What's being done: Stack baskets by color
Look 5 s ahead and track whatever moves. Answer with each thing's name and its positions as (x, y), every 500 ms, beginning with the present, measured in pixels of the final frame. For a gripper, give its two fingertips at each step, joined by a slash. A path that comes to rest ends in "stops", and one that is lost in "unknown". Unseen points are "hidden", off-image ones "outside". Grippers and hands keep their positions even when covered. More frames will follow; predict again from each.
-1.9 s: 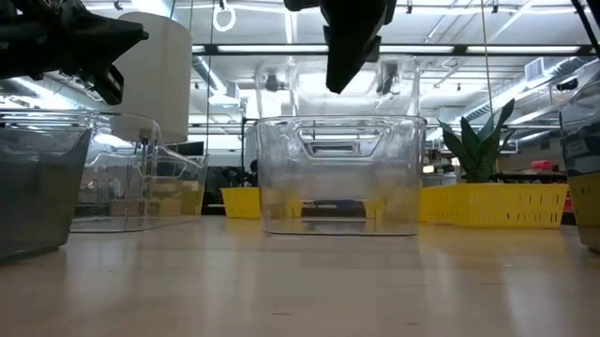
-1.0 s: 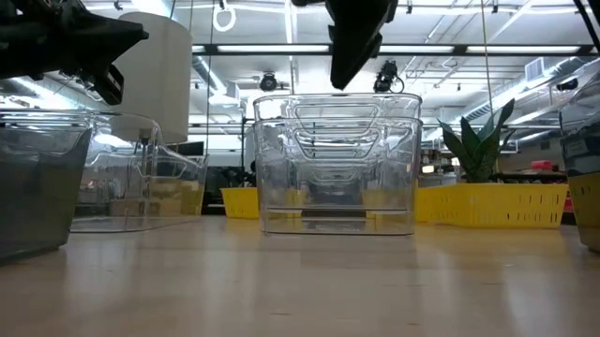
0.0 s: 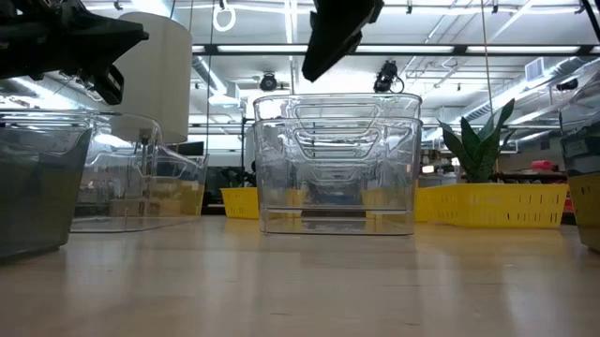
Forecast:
robot's left gripper: (143, 29)/(141, 25) (143, 28)/(141, 24) (120, 6)/(118, 2) outside outside outside outside (120, 9)/(117, 3) (93, 38)/(88, 31) (89, 114)/(60, 95) (86, 143)/(53, 131)
robot's right gripper: (311, 74)/(310, 80) (302, 17)/(302, 28) outside outside outside outside outside outside outside/(460, 8) (485, 4)/(475, 12) outside/(484, 3)

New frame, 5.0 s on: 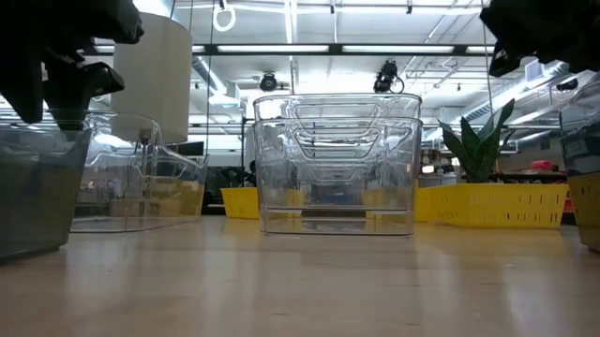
clear plastic basket: (337, 176) (337, 176) (337, 176) (337, 176) (337, 176) (337, 176) (337, 176) (337, 176) (335, 176) (322, 176) (322, 176)
clear plastic basket: (337, 153) (337, 153) (337, 153) (337, 153) (337, 153) (337, 153) (337, 153) (337, 153) (335, 154) (322, 154) (322, 154)
clear plastic basket: (109, 170) (109, 170) (109, 170) (112, 171) (141, 95) (265, 33) (312, 53) (337, 71) (326, 86) (323, 109) (322, 130)
robot's left gripper: (86, 143)/(53, 131) (76, 149)/(46, 139) (67, 171)/(46, 168) (51, 202)/(50, 202) (124, 84)/(124, 84) outside (349, 24)/(349, 24) (354, 37)/(354, 37) (324, 92)/(324, 92) (312, 96)/(312, 93) (310, 63)/(309, 55)
robot's right gripper: outside/(484, 3) outside (485, 3)/(484, 4) stops

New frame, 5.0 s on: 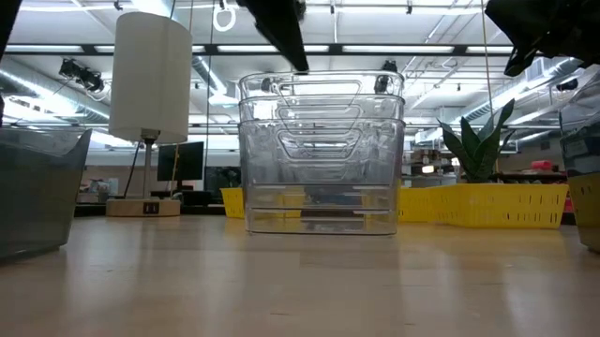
smoky gray plastic basket: (36, 192) (36, 192) (36, 192) (36, 192) (36, 192) (41, 179) (69, 116) (133, 49) (269, 9) (351, 5) hidden
robot's left gripper: (310, 63)/(309, 55) outside outside outside outside outside outside outside outside outside outside

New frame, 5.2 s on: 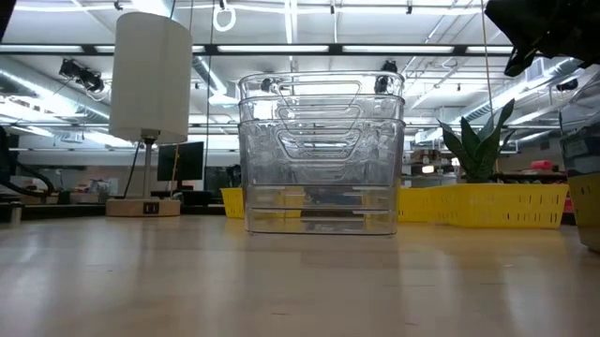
smoky gray plastic basket: hidden (570, 23) (535, 63) (511, 72) (511, 73) (510, 73) (492, 76) (466, 84) (467, 95) (467, 101) (467, 101)
smoky gray plastic basket: (584, 154) (584, 154) (550, 130) (525, 124) (517, 124) (517, 124) (500, 127) (474, 132) stops
smoky gray plastic basket: (586, 189) (586, 189) (551, 179) (527, 175) (518, 175) (518, 175) (501, 175) (475, 176) stops
robot's left gripper: outside outside outside outside outside outside outside (435, 0)/outside outside (418, 5)/outside outside

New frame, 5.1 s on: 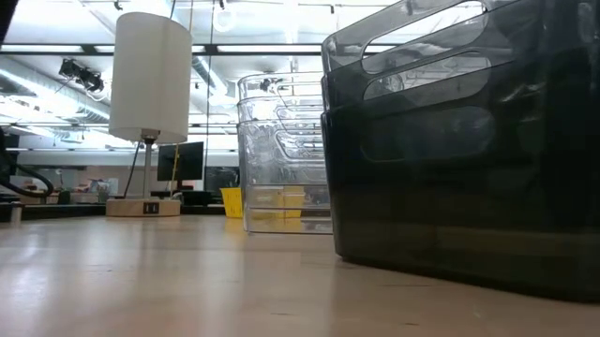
clear plastic basket: (322, 176) (322, 176) (319, 177) (317, 177) (289, 176) (191, 159) (144, 150) (120, 146) stops
clear plastic basket: (322, 154) (322, 154) (319, 154) (317, 154) (288, 153) (191, 125) (144, 112) (120, 107) stops
clear plastic basket: (322, 130) (322, 130) (319, 131) (317, 132) (287, 129) (190, 92) (144, 77) (120, 71) stops
robot's left gripper: outside (333, 86)/(332, 78) (319, 114)/(318, 111) (313, 117)/(312, 115) (284, 102)/(284, 101) (181, 48)/(181, 47) outside outside outside outside (228, 13)/(219, 6)

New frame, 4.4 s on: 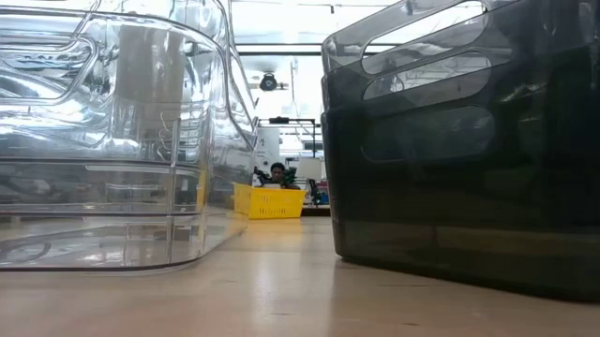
robot's left gripper: outside (225, 6)/outside (249, 34)/(246, 29) outside (175, 5)/outside outside outside outside (133, 21)/(121, 11) (139, 24)/(131, 17) (140, 48)/(128, 38)
robot's right gripper: (486, 0)/(484, 2) (486, 0)/(484, 2) (486, 0)/(484, 2) (486, 0)/(484, 2) (486, 0)/(484, 2) (486, 0)/(484, 2) (486, 0)/(484, 2) outside outside (413, 20)/(413, 21) (411, 82)/(412, 82)

